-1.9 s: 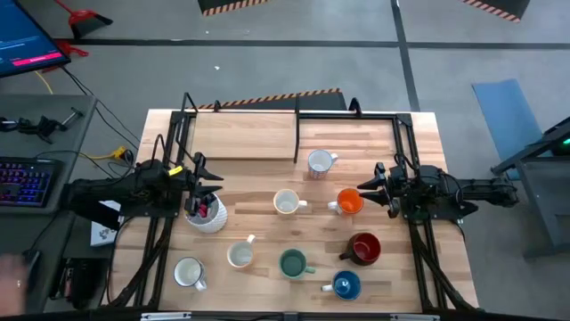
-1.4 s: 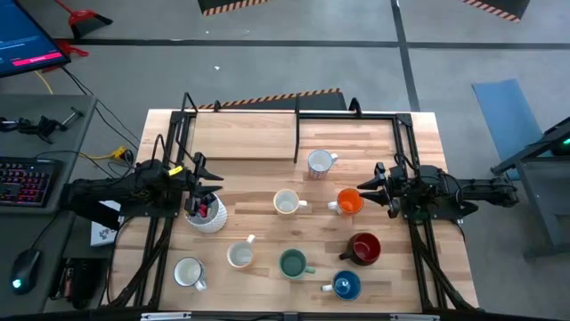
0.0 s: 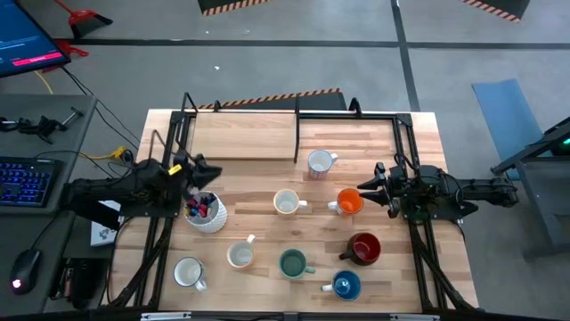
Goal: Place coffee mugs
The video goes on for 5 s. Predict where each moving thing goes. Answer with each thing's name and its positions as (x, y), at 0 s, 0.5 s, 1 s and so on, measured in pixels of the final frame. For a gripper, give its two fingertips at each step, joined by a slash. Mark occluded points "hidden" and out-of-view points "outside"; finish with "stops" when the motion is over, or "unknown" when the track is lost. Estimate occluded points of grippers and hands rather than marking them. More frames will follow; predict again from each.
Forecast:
robot's left gripper: (222, 168)/(221, 172) (188, 129)/(187, 132) (218, 137)/(218, 140) (263, 148)/(263, 153) (289, 152)/(290, 157) (291, 156)/(291, 161) (294, 174)/(296, 179) (296, 183)/(297, 189) (287, 188)/(289, 194) (284, 187)/(286, 193) (282, 189)/(284, 195)

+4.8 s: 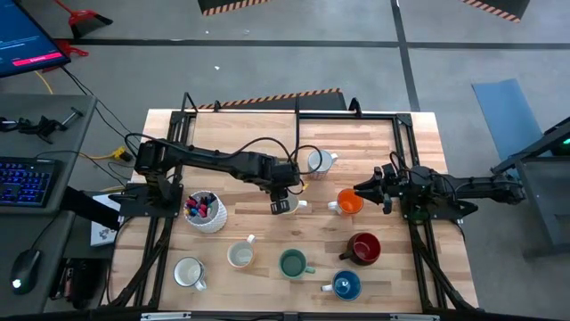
cream mug with yellow pattern: (288, 202) (288, 202) (288, 202) (288, 202) (284, 196) (261, 171) (242, 136) (244, 122) (247, 124) stops
robot's left gripper: (283, 188)/(284, 193) (286, 189)/(288, 194) (287, 192)/(289, 197) (288, 194)/(289, 197) (283, 188)/(283, 188) (255, 161)/(255, 161) (235, 121)/(235, 121) (236, 114)/(237, 114) (239, 116)/(239, 116) (241, 116)/(241, 116) (241, 116)/(245, 119)

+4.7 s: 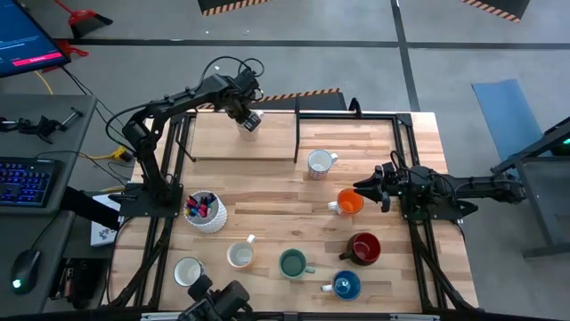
white mug with red pattern: (321, 164) (321, 164) (321, 164) (321, 164) (321, 164) (321, 164) (321, 164) (321, 164) (320, 165) (312, 162) (298, 157)
robot's left gripper: (241, 117)/(243, 118) (240, 112)/(245, 116) (232, 119)/(236, 125) (241, 166)/(243, 173) (232, 167)/(235, 173) (228, 170)/(229, 177) (222, 173)/(223, 180) stops
robot's right gripper: (354, 190)/(353, 186) (354, 190)/(353, 186) (354, 190)/(353, 185) (360, 164)/(361, 158) (350, 143)/(354, 139) (322, 150)/(325, 145) (322, 152)/(325, 148) (320, 157)/(323, 153) (319, 161)/(322, 157) (317, 161)/(318, 161) (313, 156)/(313, 156)

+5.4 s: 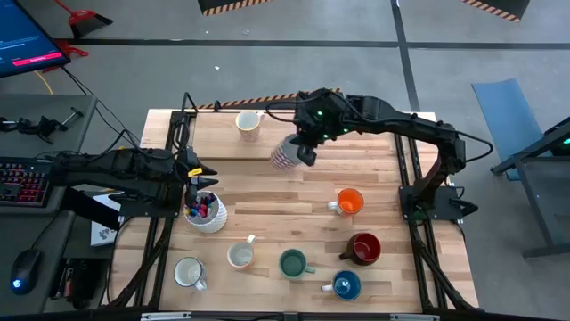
white mug with red pattern: (288, 152) (284, 147) (281, 141) stops
robot's right gripper: (290, 140)/(290, 140) (272, 132)/(272, 132) (269, 137)/(269, 137) (279, 128)/(279, 128) (281, 130)/(281, 130) (282, 132)/(282, 132) (281, 132)/(282, 132) (283, 133)/(283, 133) (281, 132)/(282, 129) (278, 128)/(280, 123) (276, 120)/(278, 114)

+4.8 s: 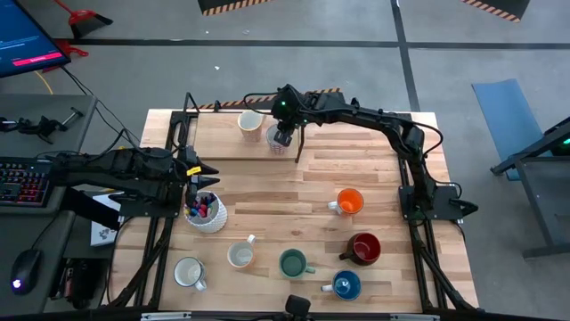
robot's left gripper: (219, 173)/(220, 180) (219, 173)/(220, 180) (219, 173)/(220, 180) (234, 189)/(232, 194) (228, 250)/(227, 256) (238, 251)/(241, 256) (233, 245)/(236, 250) (233, 244)/(237, 249) (234, 237)/(238, 242) (230, 241)/(234, 246) (229, 236)/(233, 242)
robot's right gripper: (277, 126)/(280, 120) (278, 135)/(280, 130) (323, 174)/(324, 168) (344, 187)/(346, 181) (353, 202)/(354, 196) (354, 207)/(355, 201) (349, 205)/(350, 199) stops

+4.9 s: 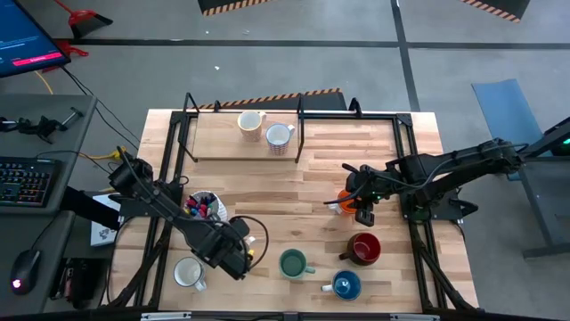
cream mug with orange pattern: (241, 254) (241, 254) (241, 254) (241, 254) (241, 254) (240, 254) (241, 253) (237, 236) (223, 193) (220, 146) (223, 130)
robot's left gripper: (230, 238)/(234, 243) (228, 235)/(231, 240) (236, 237)/(238, 243) (238, 234)/(240, 240) (242, 238)/(244, 245) (242, 241)/(244, 247) (243, 243)/(243, 246) (246, 233)/(246, 233) (223, 177)/(223, 177) (217, 138)/(217, 138) (216, 123)/(216, 123)
robot's right gripper: (347, 207)/(348, 200) (347, 207)/(348, 200) (345, 206)/(346, 200) (345, 206)/(345, 200) (345, 206)/(345, 200) (345, 206)/(345, 200) (347, 206)/(348, 200) (347, 205)/(348, 199) (342, 205)/(342, 199) (338, 204)/(339, 197) (337, 201)/(338, 195)

